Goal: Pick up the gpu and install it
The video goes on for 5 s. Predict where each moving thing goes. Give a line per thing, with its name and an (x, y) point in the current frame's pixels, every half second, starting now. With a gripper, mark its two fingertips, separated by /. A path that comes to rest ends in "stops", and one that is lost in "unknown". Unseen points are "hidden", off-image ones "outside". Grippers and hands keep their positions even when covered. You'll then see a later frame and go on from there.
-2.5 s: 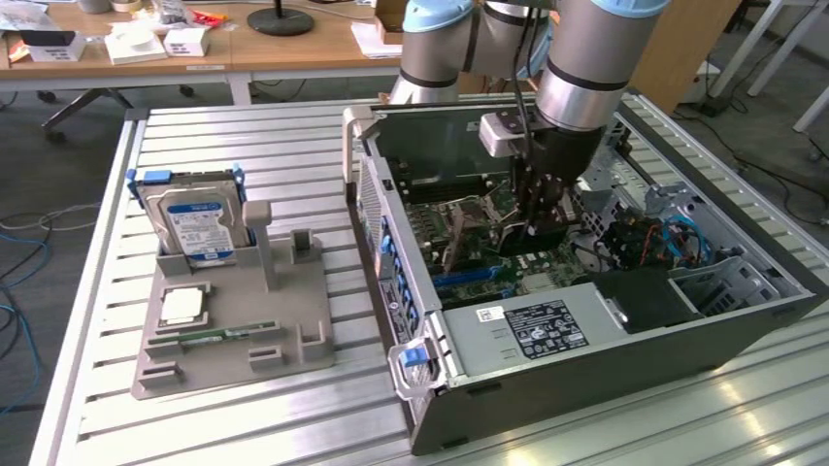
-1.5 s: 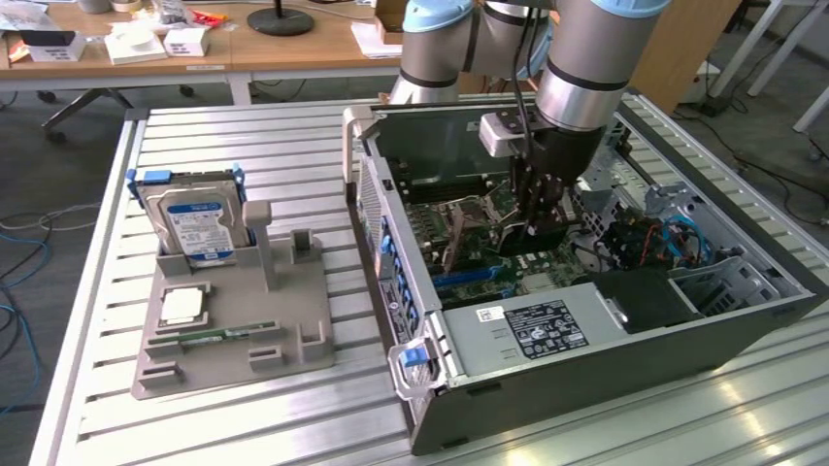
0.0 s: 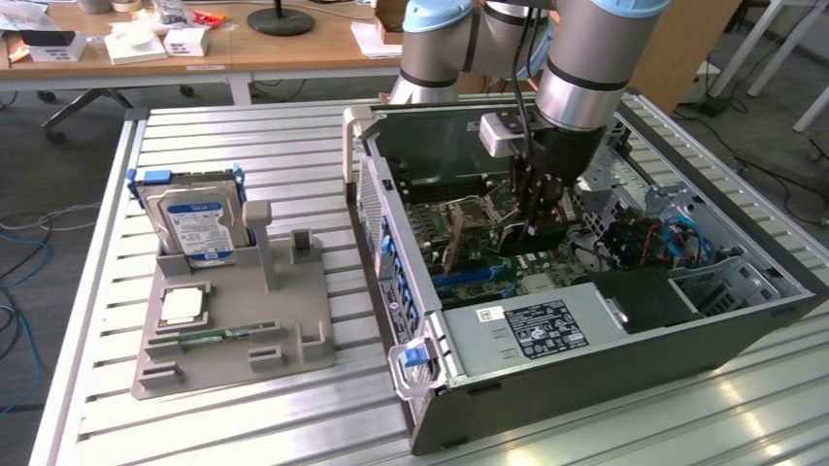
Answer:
graphics card: (509, 239) (509, 239) (509, 239) (506, 239) (503, 241) (499, 241) (497, 241) (496, 242) stops
gripper: (520, 234)/(526, 244) (520, 234)/(526, 244) (520, 234)/(526, 244) (518, 235)/(523, 244) (514, 235)/(519, 245) (510, 236)/(515, 245) (509, 236)/(514, 246) (508, 236)/(513, 246) (504, 237)/(510, 246) stops

